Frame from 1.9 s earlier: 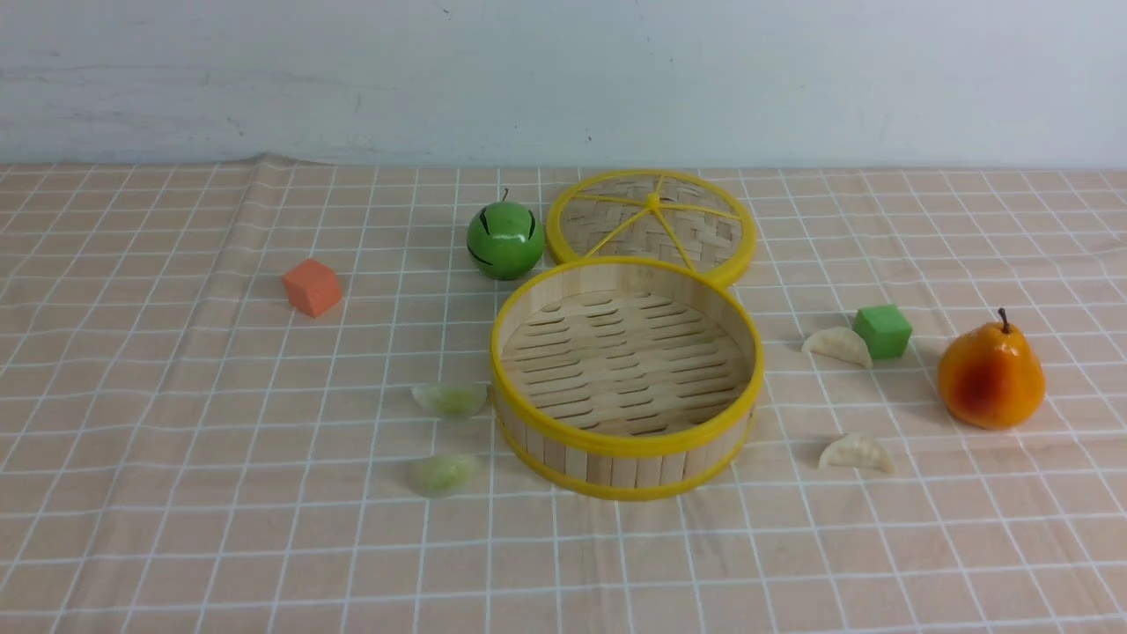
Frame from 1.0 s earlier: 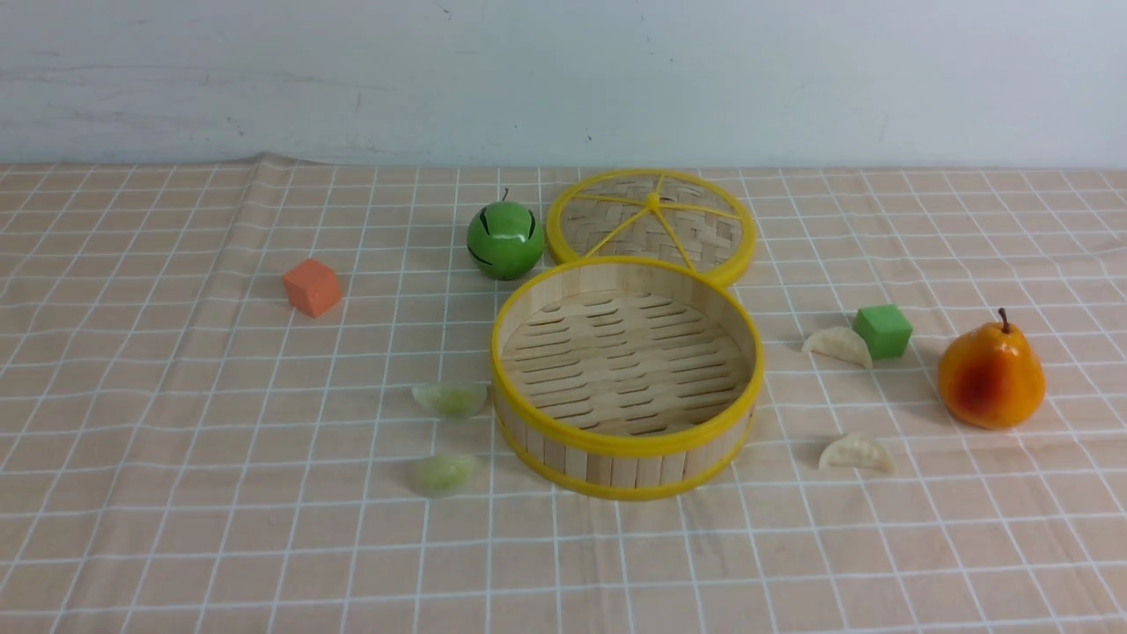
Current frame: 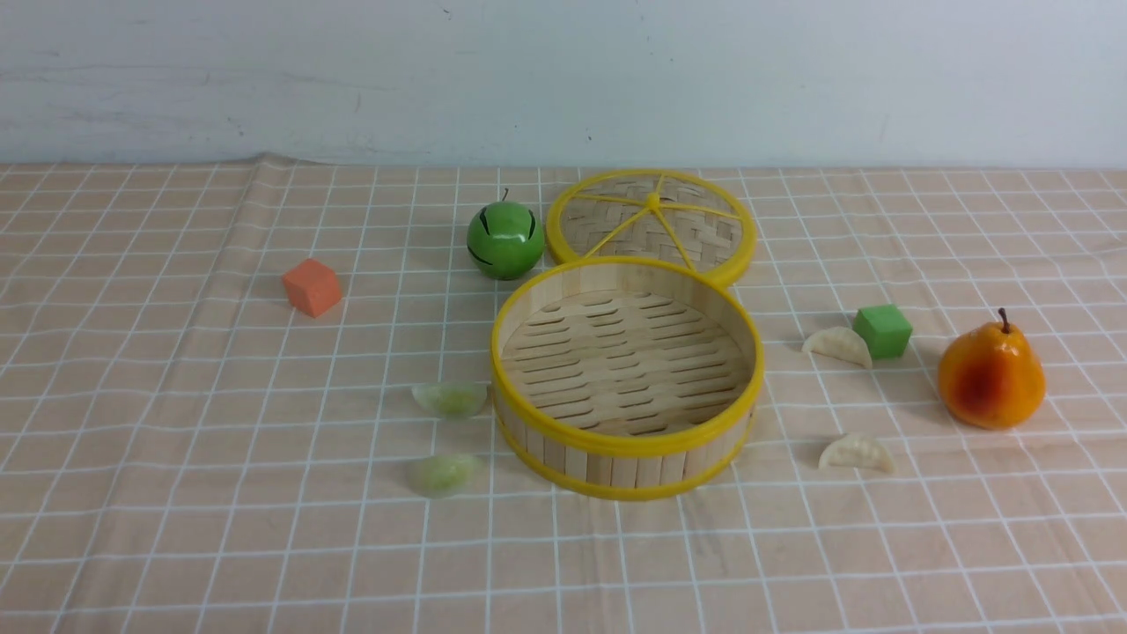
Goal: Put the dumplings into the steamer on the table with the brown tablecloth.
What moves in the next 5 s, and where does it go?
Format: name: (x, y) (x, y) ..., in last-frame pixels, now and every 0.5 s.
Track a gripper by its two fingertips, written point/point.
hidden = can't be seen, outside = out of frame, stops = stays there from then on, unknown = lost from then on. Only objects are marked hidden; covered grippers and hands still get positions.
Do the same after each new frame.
pale green dumpling: (444, 474) (444, 474) (444, 474) (444, 474) (444, 474) (444, 474) (470, 440) (495, 406) (521, 372) (542, 364) (562, 356)
robot's left gripper: outside outside outside outside (116, 470)/(116, 470) (455, 433)/(471, 438) (437, 457)/(474, 495) (440, 487)/(464, 502) (517, 362)/(543, 368) (577, 301)/(601, 299) (552, 322)/(610, 316)
robot's right gripper: outside outside outside outside outside (1025, 602)/(1026, 602) (1010, 604)/(1013, 603) (1009, 604)/(1013, 602) (1006, 596)/(1012, 594) stops

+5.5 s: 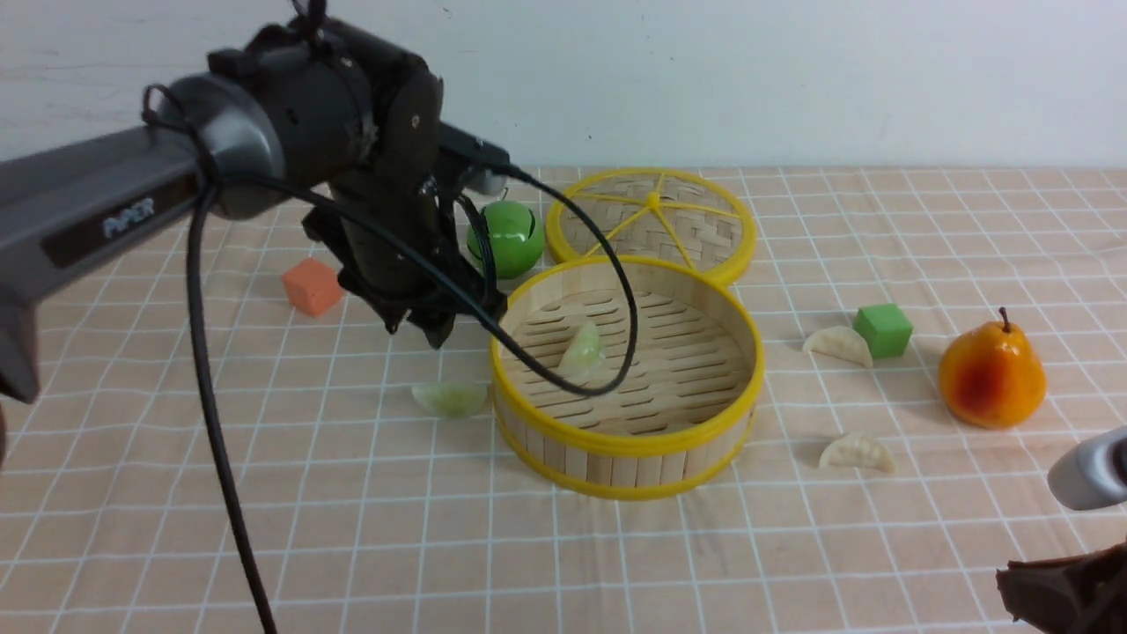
pale green dumpling: (451, 400) (450, 399) (447, 396) hidden hidden hidden hidden hidden (655, 342) stops
robot's left gripper: (405, 312)/(444, 333) (440, 376)/(480, 398) (429, 379)/(474, 404) (419, 401)/(445, 413) (583, 327)/(614, 333) (634, 362)/(663, 366) (623, 354)/(682, 361) (556, 84)/(613, 95) outside outside outside
robot's right gripper: (1004, 592)/(1013, 588) (1007, 603)/(1018, 598) (1006, 604)/(1019, 597) (1005, 604)/(1020, 597) (1002, 594)/(1018, 587) (1002, 611)/(1019, 603) (1000, 606)/(1019, 598) (996, 603)/(1016, 594) outside (914, 477)/(951, 458) (816, 296)/(866, 274)

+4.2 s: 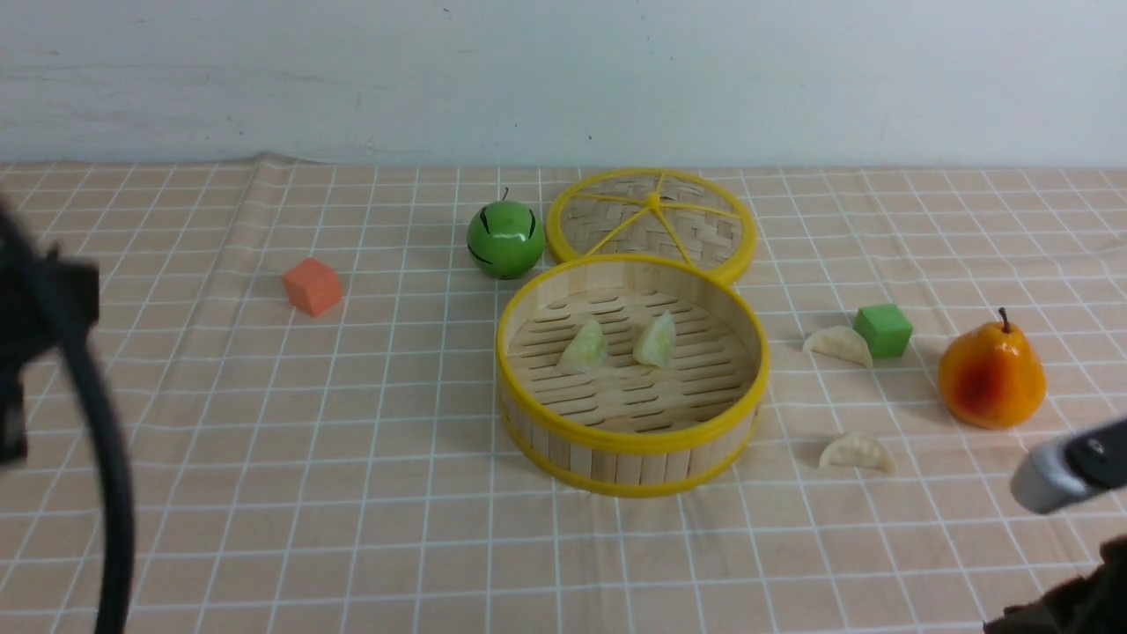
white dumpling: (838, 345) (838, 345) (838, 345) (838, 345) (840, 354) (859, 329) (748, 254) (595, 398) stops
robot's left gripper: (72, 282)/(79, 283) (2, 627)/(9, 630) outside outside outside outside (21, 625)/(31, 629) stops
robot's right gripper: outside (859, 362)/(911, 343) (799, 297)/(845, 276) (809, 337)/(850, 312) (837, 352)/(850, 345) (863, 311)/(864, 311) (759, 236)/(760, 236) (596, 385)/(600, 382) (609, 304)/(648, 274) (834, 410)/(875, 390) (831, 481)/(850, 467)

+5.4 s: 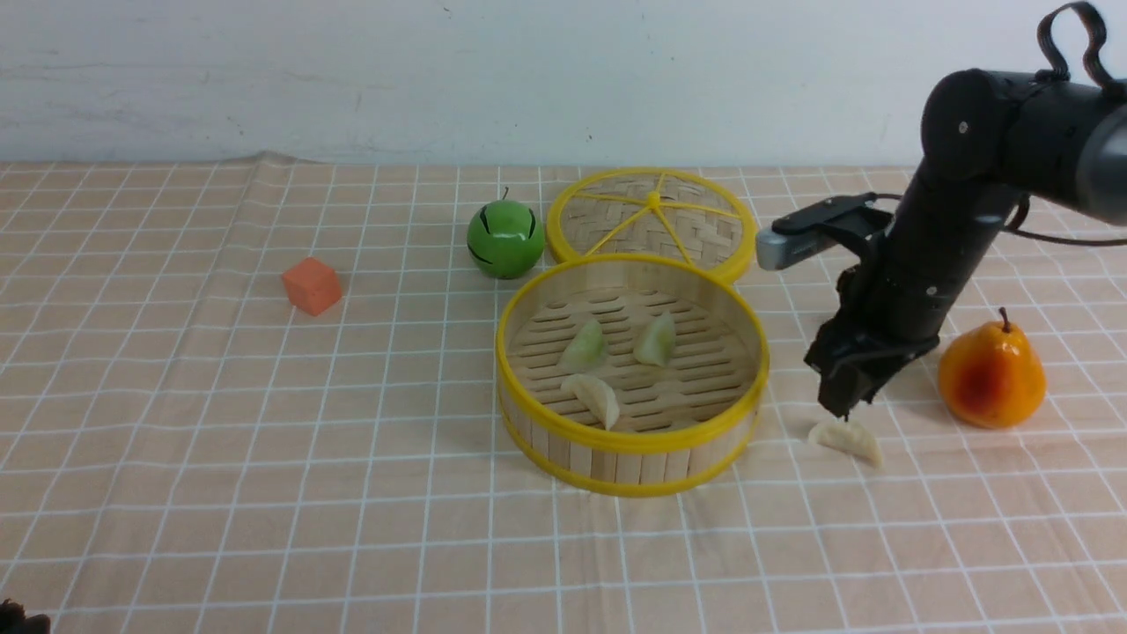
white dumpling: (847, 440) (851, 453) (843, 352) (669, 391) (663, 396) stops
robot's right gripper: (830, 413)/(854, 398) (818, 436)/(841, 421) (816, 335)/(832, 328) (642, 373)/(655, 363) (645, 367)/(687, 344) outside (1117, 305)/(1117, 305) outside outside outside outside

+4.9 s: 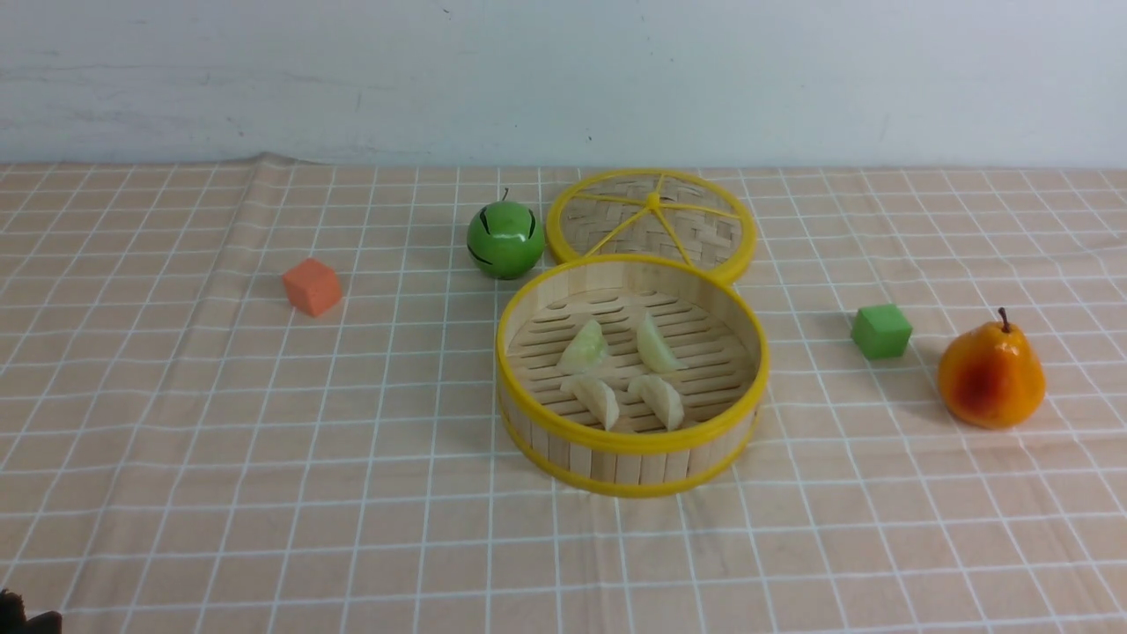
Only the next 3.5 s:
robot's left gripper: (14, 614)/(48, 629) (14, 614)/(48, 629) (22, 626)/outside outside outside stops

